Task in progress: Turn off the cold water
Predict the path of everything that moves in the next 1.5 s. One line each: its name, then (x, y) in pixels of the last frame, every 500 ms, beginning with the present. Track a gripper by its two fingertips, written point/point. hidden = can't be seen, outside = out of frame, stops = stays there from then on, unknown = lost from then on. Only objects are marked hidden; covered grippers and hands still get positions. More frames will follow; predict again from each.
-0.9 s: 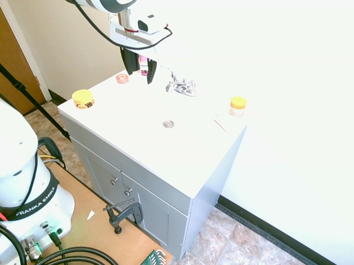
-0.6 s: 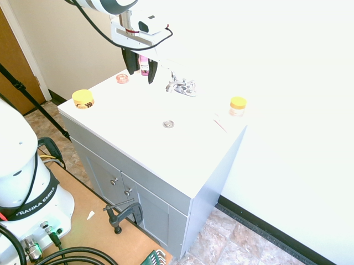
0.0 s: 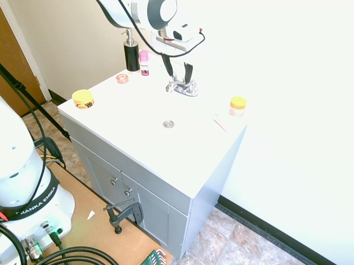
gripper: (192, 78)/(178, 71) (202, 83)/(189, 77) (208, 87)/(194, 81) (219, 88)/(205, 82)

